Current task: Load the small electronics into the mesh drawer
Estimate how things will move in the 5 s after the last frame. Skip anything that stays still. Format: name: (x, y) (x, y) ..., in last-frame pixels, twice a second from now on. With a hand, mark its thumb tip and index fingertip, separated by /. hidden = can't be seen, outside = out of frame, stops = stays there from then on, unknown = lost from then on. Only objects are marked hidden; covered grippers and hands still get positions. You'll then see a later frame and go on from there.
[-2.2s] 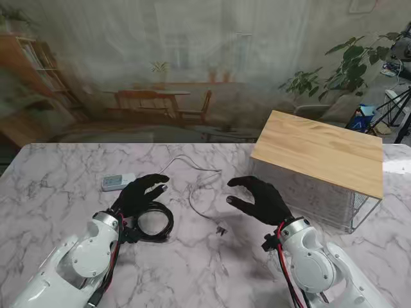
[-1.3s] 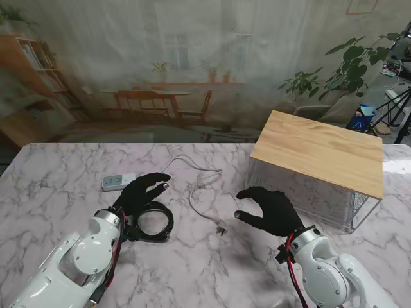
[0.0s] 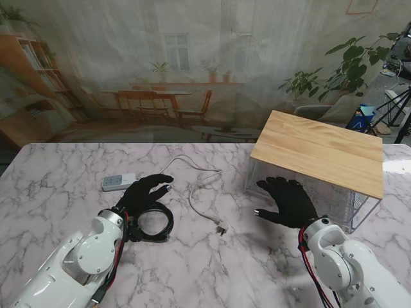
white wire mesh drawer: (308, 180) (308, 180) (308, 180) (308, 180) (307, 185) (306, 193) (304, 201) (302, 205) stops
right hand: (255, 212)/(257, 184) (263, 203)/(267, 176) (268, 197)/(274, 175) (271, 199)/(269, 179) (279, 200)/(267, 190) (274, 210)/(262, 201) (269, 222)/(257, 212) (265, 228)/(254, 217) (260, 229)/(254, 213) (254, 217)/(253, 198) (248, 198)/(250, 178)

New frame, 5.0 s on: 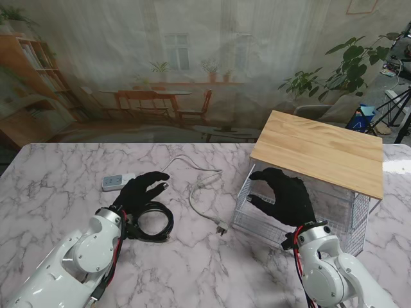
white power strip with cord: (119, 182) (119, 182) (119, 182) (119, 182) (119, 182) (121, 181) (121, 179) (114, 172) (127, 151) (154, 139) (185, 143)
left hand: (167, 185)/(170, 177) (141, 178)/(141, 166) (128, 180)/(127, 158) (121, 189)/(125, 166) (115, 193)/(121, 173) (117, 190)/(122, 172) (116, 188)/(120, 169) (109, 182)/(113, 162) (120, 161)/(128, 139) (146, 150)/(158, 125) (176, 154)/(189, 129)
right hand: (248, 198)/(250, 178) (249, 198)/(250, 178) (249, 198)/(251, 178) (249, 198)/(252, 178) (250, 198)/(252, 178) (250, 198)/(252, 178) (251, 198)/(253, 178) (251, 197)/(254, 177) (237, 183)/(239, 158) (216, 161)/(219, 131) (201, 150)/(208, 115)

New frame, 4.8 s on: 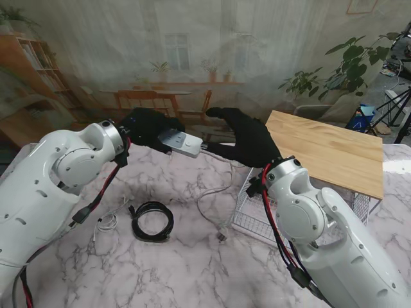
white power strip with cord: (180, 142) (195, 144) (196, 144) (197, 144) (198, 144) (198, 143) (201, 136) (199, 130) stops
left hand: (170, 153)/(184, 128) (184, 155)/(198, 131) (187, 155)/(201, 130) (189, 154)/(203, 130) (190, 156)/(203, 131) (188, 154)/(201, 128) (181, 147)/(191, 122) (179, 169)/(189, 149) (213, 182)/(223, 155) (216, 182)/(222, 162) (218, 182)/(221, 168)
right hand: (202, 146)/(207, 113) (200, 157)/(211, 117) (194, 162)/(207, 126) (190, 164)/(204, 133) (191, 162)/(203, 134) (191, 161)/(202, 133) (196, 154)/(204, 124) (197, 149)/(202, 118) stops

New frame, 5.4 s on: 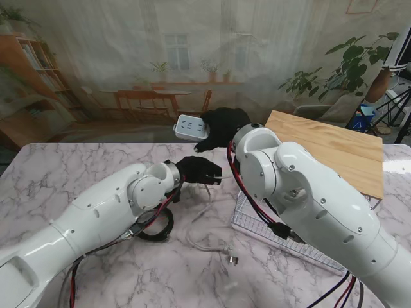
white power strip with cord: (198, 129) (205, 128) (208, 131) (209, 141) (205, 146) (200, 150) (196, 151) (191, 160) (182, 169) (179, 173) (176, 177)
left hand: (220, 182)/(221, 173) (197, 187)/(201, 181) (190, 176)/(194, 172) (178, 159)/(183, 156) (172, 142)/(178, 139) (170, 128)/(177, 125) (168, 128)/(175, 125) (172, 124)/(179, 122) (175, 117)/(182, 116) (176, 124)/(184, 122) (183, 124)/(190, 123)
right hand: (195, 149)/(201, 116) (201, 148)/(207, 116) (206, 150)/(211, 119) (207, 159)/(211, 128) (203, 164)/(208, 133) (197, 168)/(201, 137) (193, 170)/(198, 139) (188, 177)/(192, 147) (181, 188)/(184, 157) (177, 192)/(180, 159) (173, 197)/(177, 164)

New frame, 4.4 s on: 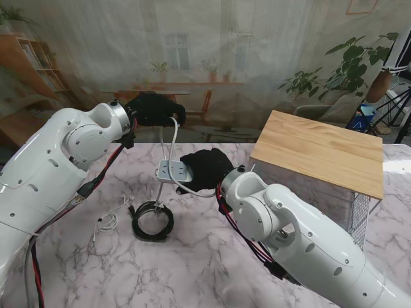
white power strip with cord: (179, 173) (177, 176) (170, 183) (174, 178) (185, 162) (198, 148) (200, 146) (201, 144) (205, 138) (207, 136) (208, 135)
left hand: (175, 124)/(183, 123) (182, 123)/(188, 121) (193, 133)/(200, 132) (196, 155)/(205, 154) (191, 163)/(202, 160) (195, 175)/(205, 169) (195, 173)/(205, 164) (196, 170)/(206, 160) (206, 179)/(215, 167) (205, 179)/(212, 164) (203, 179)/(208, 167)
right hand: (177, 191)/(180, 158) (175, 196)/(178, 163) (166, 203)/(171, 169) (169, 198)/(180, 164) (179, 182)/(192, 148) (188, 169)/(205, 137) (190, 165)/(207, 134) (191, 162)/(208, 133) (194, 156)/(211, 127) (195, 155)/(212, 125) (197, 154)/(214, 125)

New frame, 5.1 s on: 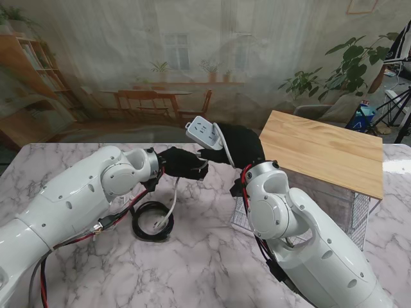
white power strip with cord: (208, 135) (215, 129) (211, 135) (204, 147) (195, 158) (188, 167) (183, 177) (185, 176) (189, 172) (192, 169) (179, 181)
left hand: (202, 178)/(207, 169) (207, 198)/(214, 191) (202, 199)/(209, 192) (199, 171)/(206, 165) (197, 143)/(205, 138) (199, 139)/(207, 135) (201, 145)/(209, 141) (199, 154)/(210, 152) (198, 154)/(208, 153) (196, 155)/(207, 153) (201, 155)/(211, 151)
right hand: (198, 153)/(215, 124) (204, 147)/(223, 120) (201, 153)/(218, 127) (196, 163)/(211, 136) (189, 174)/(203, 145) (182, 185)/(193, 155) (177, 196)/(189, 165) (178, 196)/(192, 163) (182, 192)/(196, 161) (185, 187)/(200, 158) (172, 200)/(186, 169)

